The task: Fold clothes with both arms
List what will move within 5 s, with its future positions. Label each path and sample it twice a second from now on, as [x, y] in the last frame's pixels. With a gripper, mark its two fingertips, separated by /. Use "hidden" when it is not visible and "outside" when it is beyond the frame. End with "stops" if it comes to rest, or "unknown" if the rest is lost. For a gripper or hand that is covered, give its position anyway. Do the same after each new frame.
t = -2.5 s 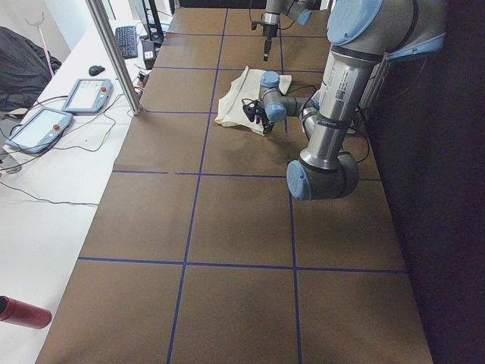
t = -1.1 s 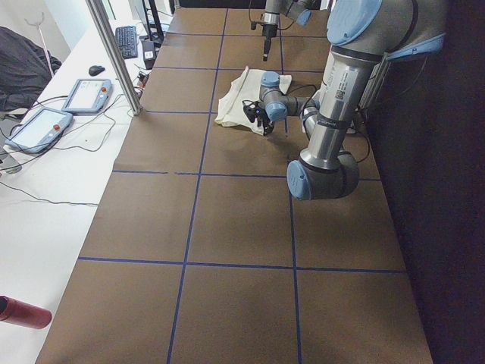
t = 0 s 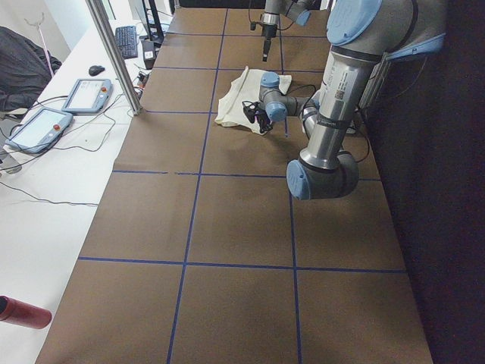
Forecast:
cream cloth garment: [250, 101] [247, 105] [244, 110] [237, 113] [229, 115] [227, 115] stops
robot's left gripper: [262, 133]/[262, 132] [255, 132]/[255, 132] [222, 137]/[222, 137] [189, 131]/[189, 130] [179, 125]/[179, 125] [177, 123]/[177, 123] [173, 125]/[172, 116] [182, 124]/[182, 109] [201, 113]/[201, 97] [208, 112]/[208, 95] [210, 113]/[210, 97]
robot's right gripper: [265, 62]/[266, 59] [265, 62]/[265, 59] [263, 61]/[264, 58] [261, 60]/[262, 57] [260, 59]/[262, 56] [260, 59]/[261, 56] [257, 62]/[258, 59] [253, 72]/[255, 66] [261, 88]/[261, 79] [263, 97]/[264, 87] [264, 100]/[265, 90]

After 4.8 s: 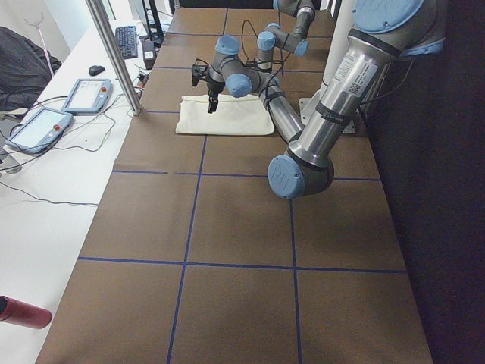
robot's left gripper: [209, 113]/[210, 96] [210, 113]/[211, 97] [212, 113]/[212, 97] [213, 114]/[213, 98] [216, 113]/[216, 97] [218, 114]/[218, 98] [242, 119]/[235, 104] [271, 128]/[260, 117] [278, 133]/[268, 124] [276, 133]/[270, 128] [272, 130]/[272, 129]
robot's right gripper: [263, 99]/[264, 89] [265, 101]/[266, 91] [266, 100]/[267, 89] [263, 97]/[264, 86] [257, 92]/[258, 80] [251, 88]/[252, 77] [250, 85]/[251, 75] [253, 82]/[254, 73] stops

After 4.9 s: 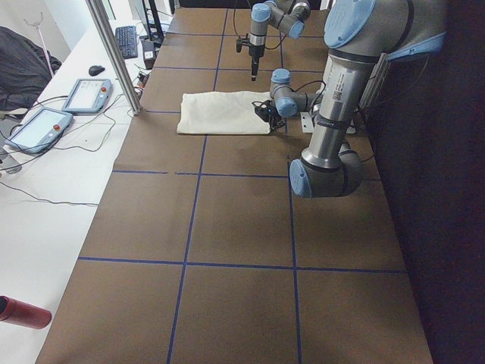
robot's left gripper: [272, 131]/[272, 130] [274, 126]/[273, 126] [274, 126]/[274, 125] [274, 125]/[274, 125] [274, 125]/[274, 124] [274, 124]/[273, 124] [274, 124]/[273, 124] [273, 124]/[273, 124] [273, 125]/[273, 124] [273, 125]/[273, 124] [275, 120]/[275, 120]
robot's right gripper: [254, 81]/[255, 73] [255, 82]/[257, 74] [263, 90]/[269, 82] [264, 101]/[273, 94] [267, 103]/[276, 96] [267, 104]/[276, 97] [267, 105]/[276, 97] [268, 105]/[275, 99] [268, 104]/[273, 100] [268, 102]/[269, 102] [267, 101]/[268, 100]

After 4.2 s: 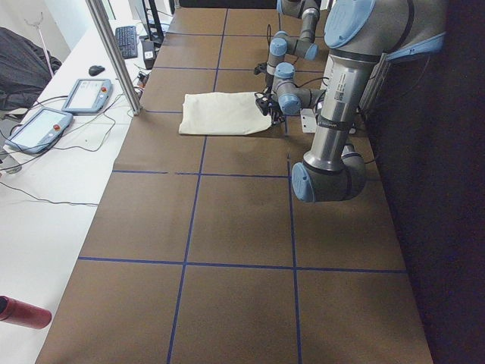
cream cloth garment: [227, 114] [232, 114] [238, 114] [241, 114] [238, 115] [234, 115] [232, 116] stops
robot's left gripper: [273, 125]/[273, 124] [274, 124]/[273, 124] [278, 116]/[278, 115] [293, 110]/[293, 110] [291, 105]/[291, 105] [254, 99]/[254, 98] [221, 112]/[221, 111] [208, 121]/[205, 112] [210, 121]/[207, 104] [219, 123]/[217, 105] [224, 123]/[222, 106]
robot's right gripper: [268, 103]/[270, 102] [267, 102]/[268, 101] [270, 98]/[270, 97] [288, 88]/[288, 88] [279, 86]/[280, 85] [247, 85]/[247, 85] [223, 96]/[223, 95] [210, 94]/[215, 92] [202, 79]/[211, 75] [203, 68]/[210, 62] [203, 66]/[210, 59]

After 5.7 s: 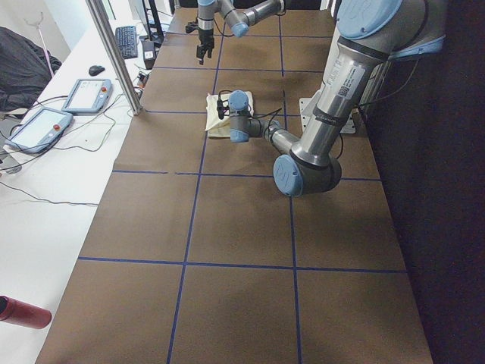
robot's left gripper: [242, 122]/[240, 104] [254, 120]/[252, 103] [260, 120]/[259, 103] [268, 124]/[267, 106] [257, 126]/[257, 108] [213, 145]/[217, 126] [176, 179]/[184, 161] [162, 225]/[178, 205] [176, 263]/[194, 240] [181, 274]/[195, 249] [198, 268]/[205, 242]
robot's right gripper: [202, 65]/[210, 59] [202, 65]/[210, 59] [202, 64]/[209, 58] [201, 63]/[209, 57] [206, 59]/[211, 53] [213, 46]/[216, 39] [224, 30]/[224, 22] [236, 15]/[235, 9] [242, 10]/[241, 4] stops

